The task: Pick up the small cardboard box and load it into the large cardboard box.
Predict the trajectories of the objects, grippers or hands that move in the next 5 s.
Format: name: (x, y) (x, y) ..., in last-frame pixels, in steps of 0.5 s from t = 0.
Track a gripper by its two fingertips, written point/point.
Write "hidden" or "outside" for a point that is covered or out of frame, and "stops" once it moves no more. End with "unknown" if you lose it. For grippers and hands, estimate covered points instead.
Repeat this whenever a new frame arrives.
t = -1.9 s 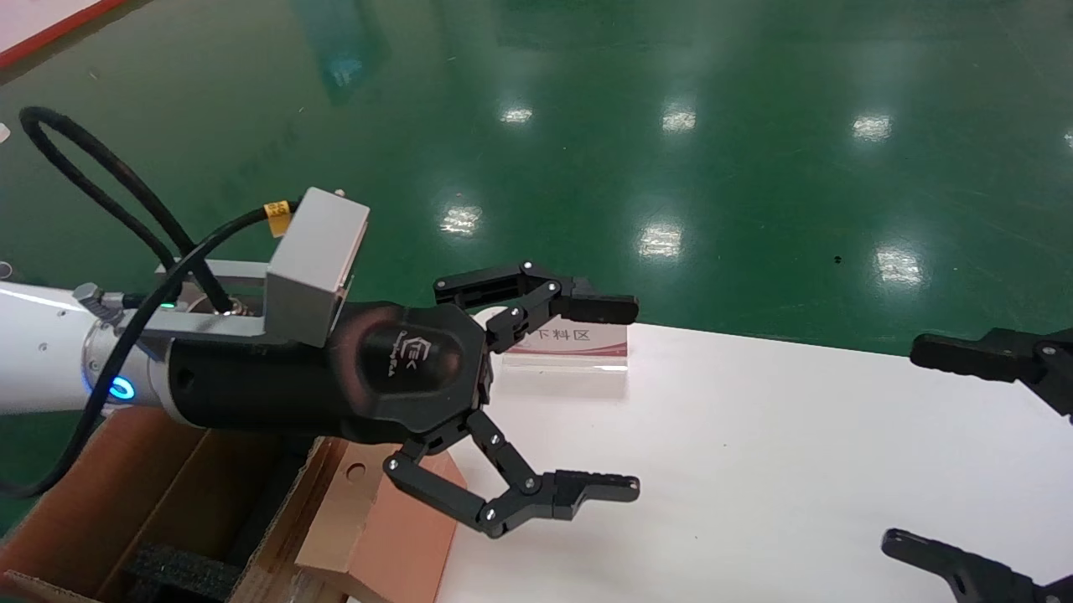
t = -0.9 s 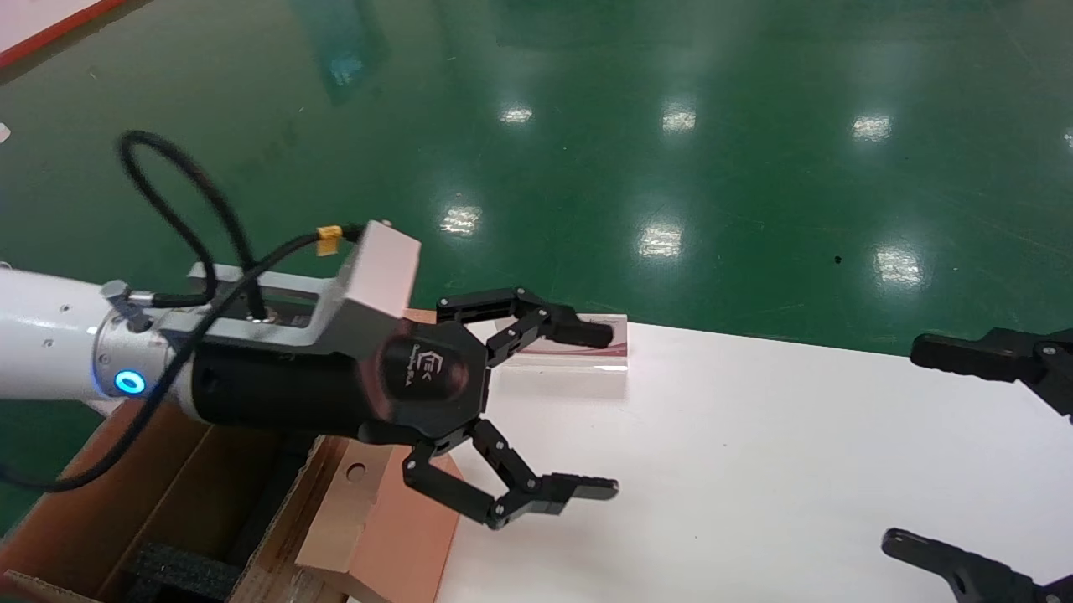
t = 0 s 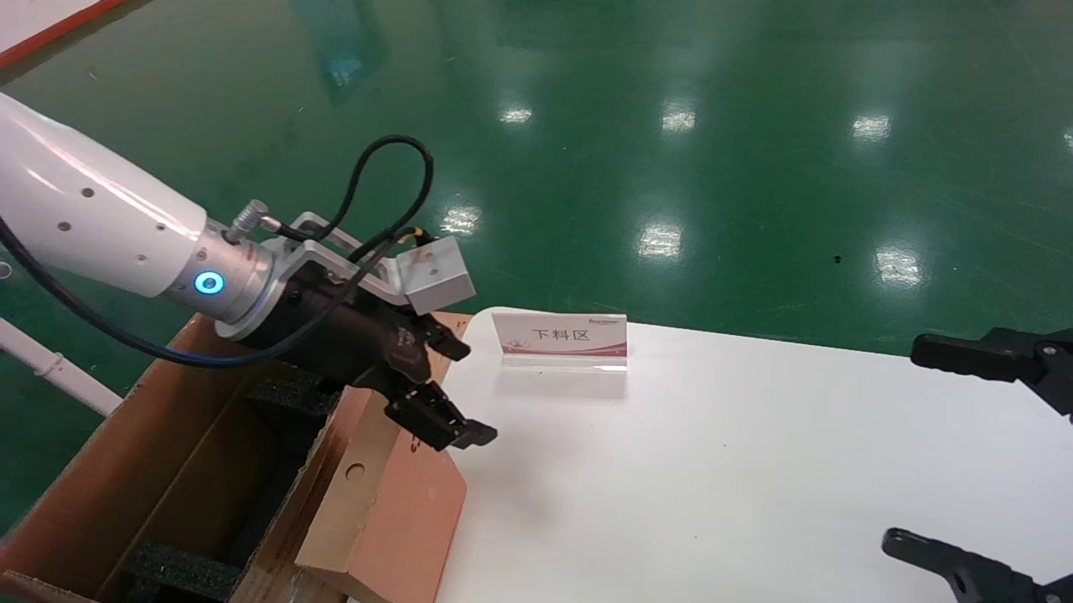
small cardboard box: (384, 504) (384, 504) (384, 504) (383, 504) (380, 503) (376, 503) (373, 502) (370, 501) (367, 501) (384, 460) (379, 336)
robot's left gripper: (492, 416)/(475, 346) (449, 416)/(427, 352) (417, 442)/(391, 380) (395, 492)/(369, 427) (379, 532)/(355, 464) (381, 526)/(356, 460) (384, 523)/(358, 458) (384, 522)/(360, 460) (382, 515)/(365, 471) (389, 485)/(379, 463) (377, 333)/(367, 314)
robot's right gripper: outside/(1066, 406) outside/(1066, 406) outside/(1066, 406) outside/(1066, 406) outside/(1066, 406) outside/(1066, 406) outside/(1066, 406) outside/(1061, 408) (1032, 581)/(1036, 423) (1005, 522)/(1008, 456) (1001, 494)/(1002, 478)

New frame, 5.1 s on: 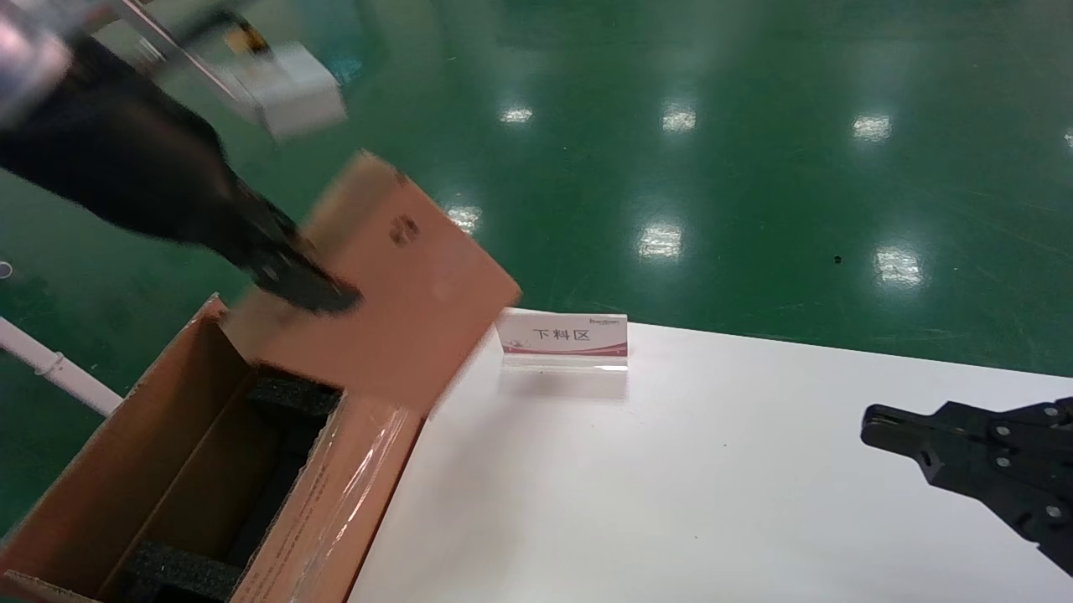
small cardboard box: (372, 286) (181, 270) (137, 372) (142, 431) (151, 453) (149, 450) (147, 443) (146, 430) (159, 435) (164, 452) (165, 458)
robot's left gripper: (357, 303)/(345, 284) (205, 290)/(191, 272) (156, 370)/(143, 354) (166, 417)/(153, 403) (175, 433)/(161, 421) (169, 425)/(154, 414) (164, 417)/(150, 406) (163, 408)/(149, 397) (177, 412)/(166, 403) (178, 431)/(167, 423) (178, 436)/(166, 427)
robot's right gripper: (1001, 492)/(1001, 480) (1001, 491)/(1001, 481) (1001, 502)/(1003, 471) (1013, 545)/(1018, 441) outside/(1051, 413) outside/(1066, 406) stops

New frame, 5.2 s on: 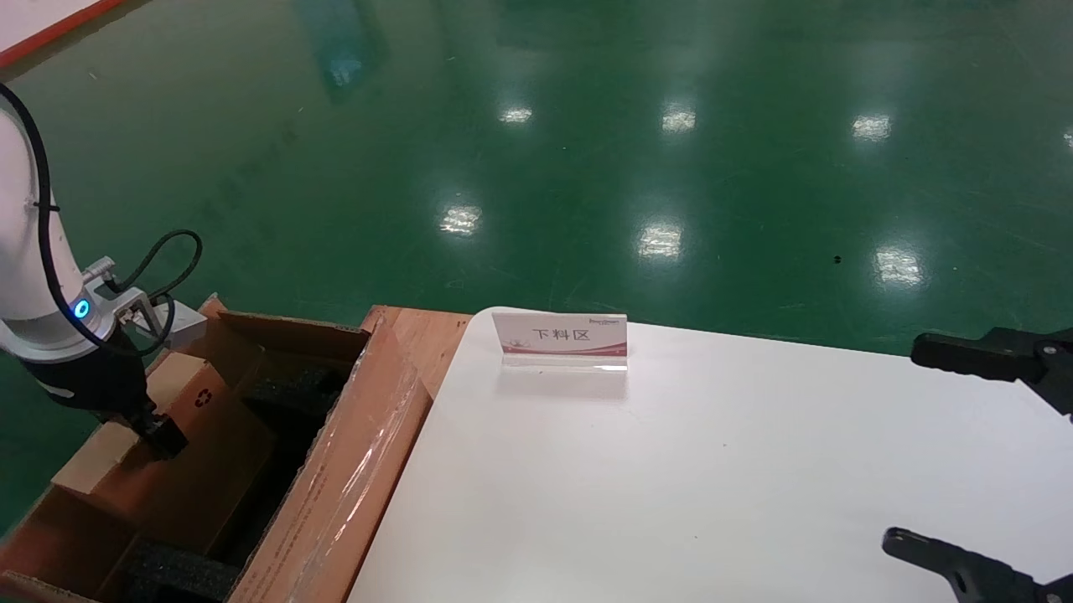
small cardboard box: (166, 459) (198, 483) (230, 506) stops
robot's left gripper: (180, 437)/(163, 425) (198, 427)/(167, 403) (275, 357)/(240, 319) (348, 338)/(317, 291) (470, 380)/(450, 320) (585, 433)/(571, 350) (654, 465)/(645, 347) (630, 459)/(624, 309) (619, 456)/(613, 302) stops

